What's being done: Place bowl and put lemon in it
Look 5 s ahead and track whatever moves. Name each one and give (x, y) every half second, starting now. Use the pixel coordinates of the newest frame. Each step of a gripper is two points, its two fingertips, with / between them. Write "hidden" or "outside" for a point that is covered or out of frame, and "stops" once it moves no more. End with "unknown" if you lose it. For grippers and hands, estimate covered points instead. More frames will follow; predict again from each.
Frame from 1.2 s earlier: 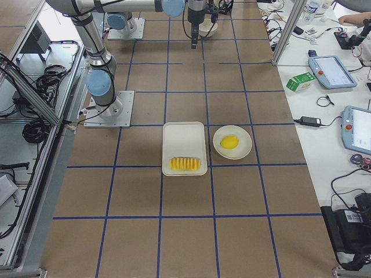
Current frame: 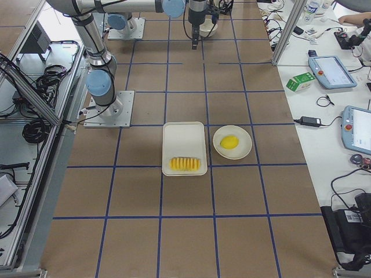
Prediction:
yellow lemon: (230, 142) (230, 142) (230, 142) (230, 142) (230, 142) (230, 142) (230, 142) (230, 142) (230, 142) (231, 136) (234, 124)
white bowl: (207, 28) hidden hidden hidden hidden (207, 28) (207, 26) (208, 23) (207, 26) (207, 33) (206, 43)
left gripper: (194, 49)/(194, 45) (197, 57)/(197, 52) (201, 64)/(201, 60) (204, 72)/(204, 67) (214, 98)/(214, 92) (225, 124)/(224, 118) (227, 138)/(227, 131) (229, 148)/(228, 140) (230, 149)/(229, 141) (232, 143)/(231, 135) (234, 130)/(233, 122)
right gripper: (208, 24)/(208, 21) (208, 24)/(208, 21) (208, 24)/(208, 21) (208, 24)/(208, 21) (207, 24)/(207, 21) (207, 24)/(207, 21) (207, 22)/(207, 19) (207, 19)/(207, 17) (207, 21)/(207, 19) (206, 28)/(206, 26) (205, 38)/(205, 36)

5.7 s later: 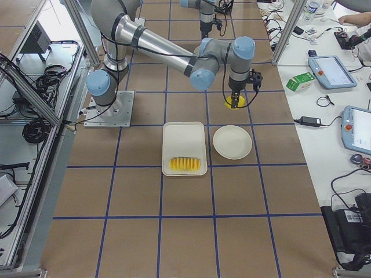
yellow lemon: (235, 102) (227, 76) (218, 55) (213, 52) (209, 48) (207, 49) (206, 51) (206, 54) stops
left gripper: (234, 108)/(234, 100) (226, 81)/(226, 74) (217, 59)/(217, 53) (213, 56)/(213, 50) (209, 52)/(209, 47) (207, 52)/(207, 47) (206, 55)/(206, 50) (206, 58)/(206, 52) (206, 58)/(206, 52) (207, 56)/(207, 50) (204, 54)/(204, 48)
right gripper: (205, 50)/(205, 48) (205, 45)/(205, 43) (205, 37)/(205, 34) (206, 32)/(206, 30) (207, 28)/(207, 25) stops

